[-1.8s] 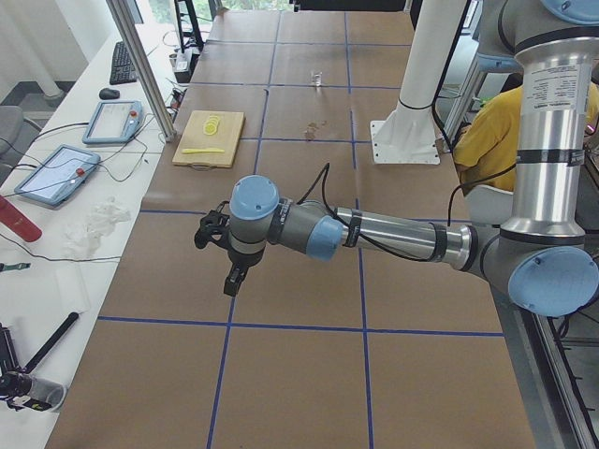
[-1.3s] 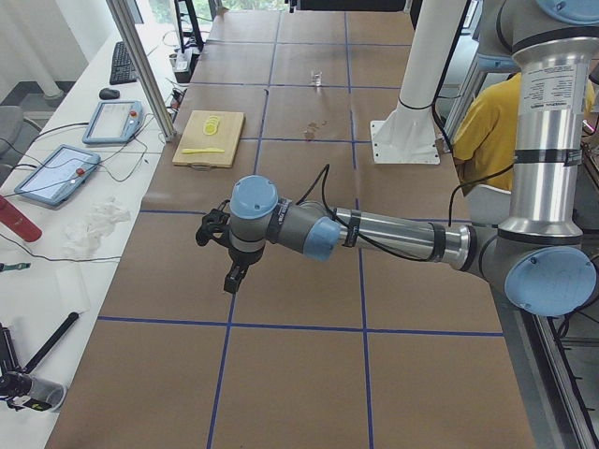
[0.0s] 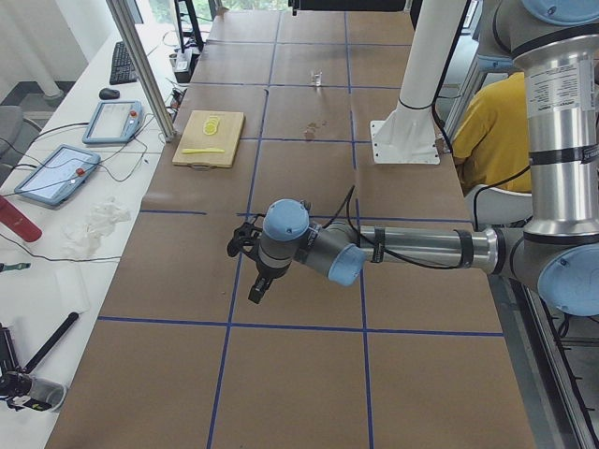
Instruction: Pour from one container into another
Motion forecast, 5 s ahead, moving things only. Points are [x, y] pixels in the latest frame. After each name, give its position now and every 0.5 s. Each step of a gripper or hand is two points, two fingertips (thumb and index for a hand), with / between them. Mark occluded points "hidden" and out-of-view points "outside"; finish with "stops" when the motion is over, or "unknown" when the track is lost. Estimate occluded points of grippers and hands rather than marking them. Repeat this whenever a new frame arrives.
robot's left gripper: [258, 297]/[274, 270] [277, 264]/[292, 240] [303, 242]/[319, 221] [316, 236]/[329, 214] [316, 230]/[326, 209] [312, 226]/[321, 206] [308, 224]/[317, 205] [307, 222]/[315, 203] [304, 225]/[312, 206] [296, 226]/[304, 208] [294, 226]/[302, 208]

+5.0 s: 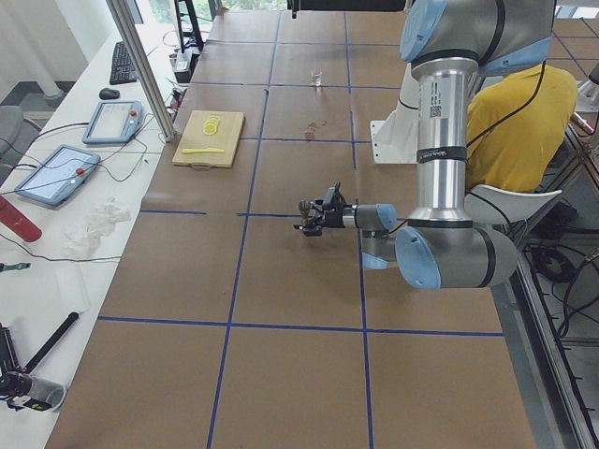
steel jigger: [304, 215] [304, 215] [303, 216] [304, 212] [303, 197] [300, 181] [297, 168] [295, 154] stops
robot's left gripper: [294, 226]/[302, 208] [294, 225]/[301, 210] [294, 222]/[299, 212] [296, 218]/[299, 213] [296, 202]/[299, 198] [292, 184]/[295, 180] [290, 168]/[293, 164] [288, 159]/[291, 155] stops
robot's right gripper: [295, 22]/[291, 14] [295, 21]/[291, 14] [295, 21]/[291, 14] [295, 21]/[290, 13] [293, 21]/[287, 13] [292, 31]/[287, 24] [295, 41]/[290, 35] [300, 50]/[295, 44] [311, 64]/[309, 56] [317, 68]/[316, 59] [321, 72]/[320, 63]

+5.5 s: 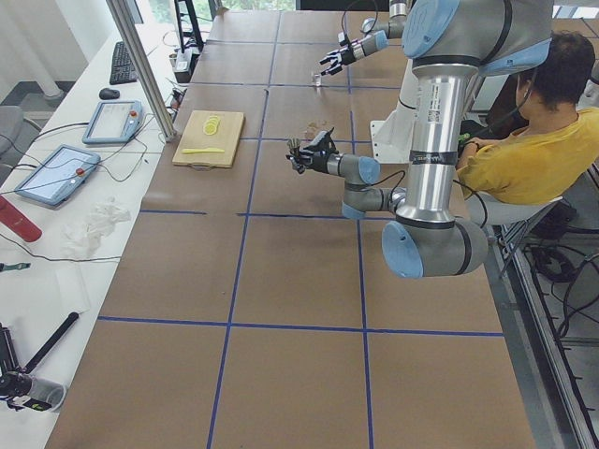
robot's right gripper: [321, 76]/[321, 66] [322, 80]/[322, 70] [323, 84]/[322, 74] [323, 87]/[322, 77] [321, 87]/[321, 76] [319, 86]/[319, 76] [318, 86]/[318, 76] [316, 87]/[316, 76] [312, 90]/[312, 80] [309, 88]/[310, 81] [308, 85]/[308, 79]

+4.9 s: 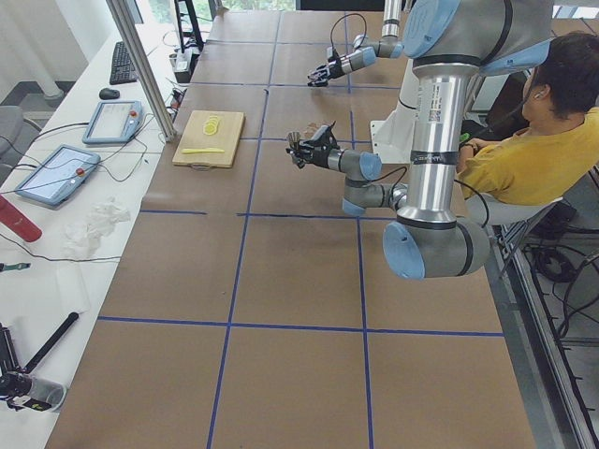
steel jigger: [294, 146] [293, 138] [292, 130] [293, 126] [294, 126] [296, 125] [296, 117] [297, 111] [296, 108] [296, 104] [296, 101]
small clear glass cup: [313, 79] [310, 83] [307, 87] [306, 88] [308, 86] [308, 84] [300, 78] [294, 72] [293, 66] stops
robot's left gripper: [287, 151]/[290, 147] [287, 151]/[290, 147] [287, 141]/[290, 138] [283, 129]/[287, 126] [285, 131]/[288, 129] [290, 130]/[294, 128] [293, 121]/[296, 119] [291, 115]/[294, 113] [291, 114]/[294, 112] [291, 108]/[294, 106] [291, 106]/[294, 104]
robot's right gripper: [308, 86]/[309, 80] [306, 84]/[305, 78] [303, 92]/[302, 86] [302, 99]/[301, 92] [308, 102]/[306, 94] [307, 92]/[304, 84] [297, 87]/[294, 78] [291, 83]/[289, 74] [289, 76]/[287, 65] stops

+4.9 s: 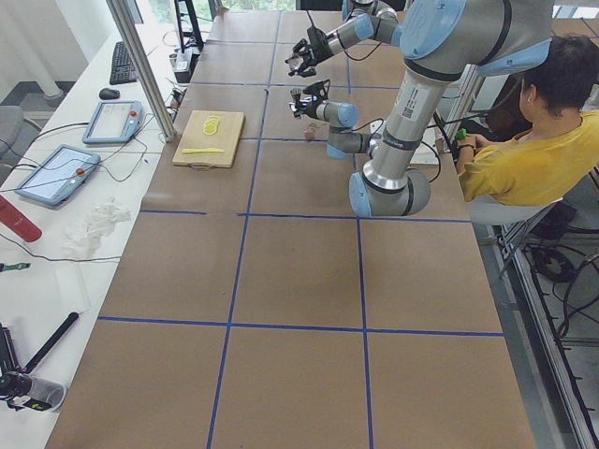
steel jigger: [296, 101] [296, 100] [295, 100] [295, 99] [295, 98] [295, 98] [295, 97] [295, 96] [294, 96] [294, 96] [280, 95]
robot's left gripper: [291, 106]/[294, 104] [290, 105]/[294, 103] [290, 105]/[293, 103] [290, 105]/[293, 103] [289, 104]/[293, 102] [290, 103]/[293, 101] [290, 102]/[293, 100] [290, 101]/[293, 99] [290, 101]/[293, 99] [289, 101]/[293, 99] [278, 99]/[282, 97]

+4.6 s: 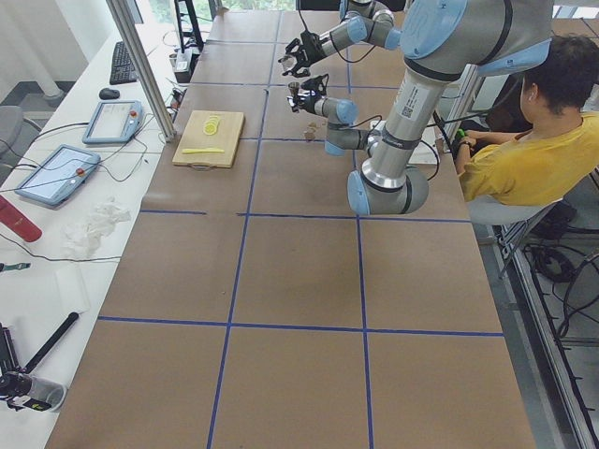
steel jigger: [294, 95] [275, 95] [264, 118] [259, 157] [265, 199] [272, 232] [276, 233] [281, 234] [285, 236] [289, 237] [291, 237]
operator's hand: [467, 136]/[463, 131] [466, 135]/[462, 130] [468, 135]/[464, 130] [472, 135]/[469, 130] outside outside outside [489, 138]/[484, 133] [485, 136]/[480, 131] [483, 137]/[478, 133] [482, 141]/[477, 137]
robot's left gripper: [288, 100]/[292, 98] [271, 99]/[275, 97] [251, 111]/[254, 108] [250, 160]/[253, 157] [264, 214]/[267, 210] [263, 239]/[265, 233] [268, 239]/[269, 233] [274, 239]/[275, 234] [280, 243]/[282, 238] stops

